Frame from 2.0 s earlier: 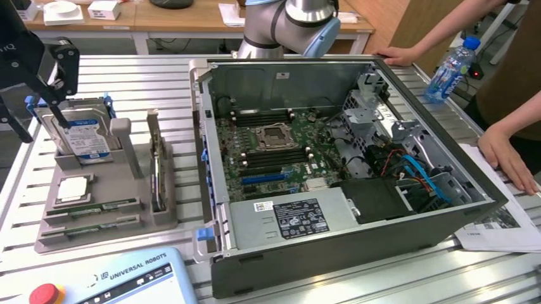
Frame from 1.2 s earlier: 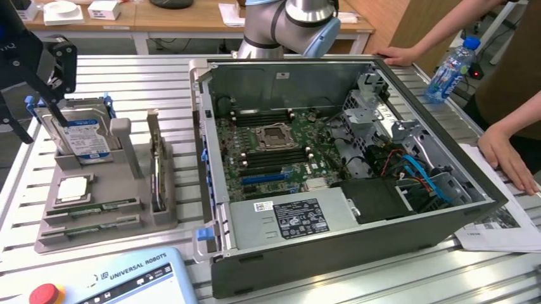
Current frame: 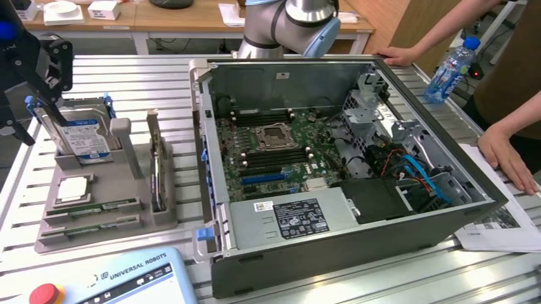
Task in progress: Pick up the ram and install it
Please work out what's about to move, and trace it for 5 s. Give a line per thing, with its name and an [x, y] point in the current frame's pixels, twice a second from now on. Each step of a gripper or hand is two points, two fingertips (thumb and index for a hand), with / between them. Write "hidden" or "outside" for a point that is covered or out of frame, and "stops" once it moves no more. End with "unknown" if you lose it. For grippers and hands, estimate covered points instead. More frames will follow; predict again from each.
black robot gripper: [30, 144]/[64, 125] [31, 145]/[63, 124] [31, 146]/[61, 124] [31, 147]/[59, 124] [31, 149]/[56, 126] [30, 151]/[53, 128] [28, 155]/[50, 131] [25, 158]/[46, 134] [24, 162]/[43, 138] [22, 165]/[41, 141] [22, 166]/[41, 142]

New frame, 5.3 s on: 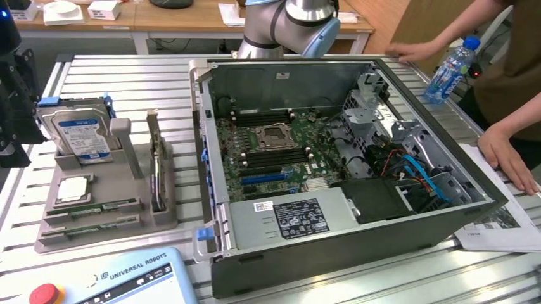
black robot gripper: [22, 166]/[41, 142] [22, 166]/[41, 142] [22, 166]/[41, 142] [24, 166]/[43, 142] [27, 166]/[45, 142] [28, 166]/[46, 142] [30, 165]/[47, 142] [30, 165]/[47, 142] [30, 165]/[48, 141] stops
hand on the left: [400, 61]/[385, 53] [395, 61]/[384, 53] [391, 61]/[383, 52] stops

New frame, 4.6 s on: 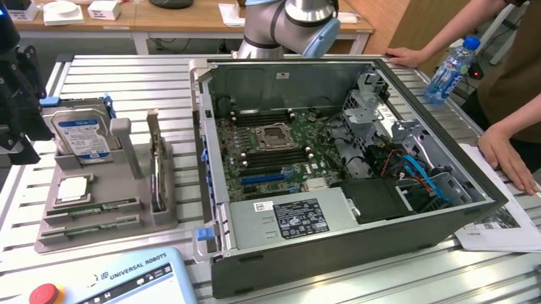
hand on the left: [389, 61]/[383, 52] [389, 61]/[383, 52] [389, 61]/[383, 52] [389, 61]/[383, 52] [389, 61]/[383, 52] [394, 61]/[384, 52] [406, 63]/[387, 52] [409, 63]/[390, 53] [411, 63]/[391, 54] stops
hand on the right: [495, 166]/[523, 191] [495, 166]/[523, 191] [495, 166]/[523, 191] [495, 166]/[523, 191] [497, 162]/[522, 188] [510, 146]/[521, 170] [533, 122]/[526, 137] [531, 117]/[522, 132] [530, 113]/[520, 128] [530, 111]/[521, 126] [531, 110]/[523, 124]

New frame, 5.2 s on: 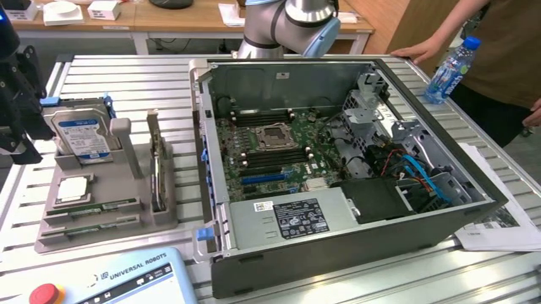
black robot gripper: [34, 163]/[51, 139] [35, 165]/[52, 140] [36, 166]/[52, 142] [37, 168]/[53, 144] [38, 170]/[54, 145] [40, 172]/[56, 148] [42, 175]/[57, 150] [44, 177]/[59, 153] [46, 180]/[60, 155] [48, 182]/[62, 158] [50, 185]/[63, 161]

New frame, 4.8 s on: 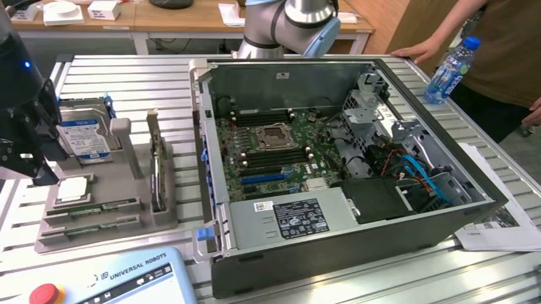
water bottle with blue cap: [450, 73] [450, 73] [450, 73] [450, 73] [450, 73] [450, 73] [450, 73] [450, 73] [450, 73] [450, 73] [491, 106]
black robot gripper: [49, 184]/[63, 160] [51, 187]/[64, 163] [54, 190]/[66, 166] [56, 193]/[68, 169] [56, 193]/[68, 169] [56, 195]/[67, 170] [55, 196]/[67, 172] [55, 199]/[66, 174] [54, 201]/[66, 177] stops
hand on the left: [414, 63]/[392, 54] [414, 63]/[392, 54] [414, 63]/[392, 54] [414, 63]/[392, 54] [414, 63]/[392, 54] [414, 63]/[392, 54] [414, 63]/[392, 54] [414, 63]/[393, 54] [424, 63]/[400, 55] [469, 68]/[433, 58] [508, 96]/[485, 86]

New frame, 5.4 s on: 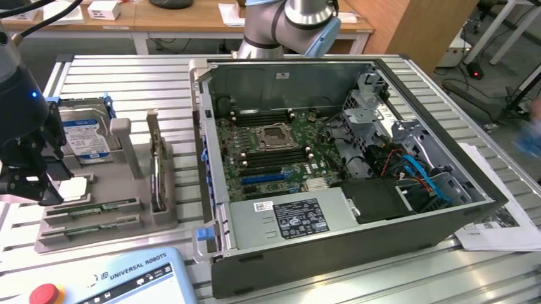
black robot gripper: [54, 204]/[66, 179] [55, 206]/[67, 181] [57, 208]/[68, 183] [61, 212]/[71, 187] [64, 217]/[75, 192] [67, 220]/[78, 196] [70, 223]/[80, 200] [72, 226]/[82, 202] stops

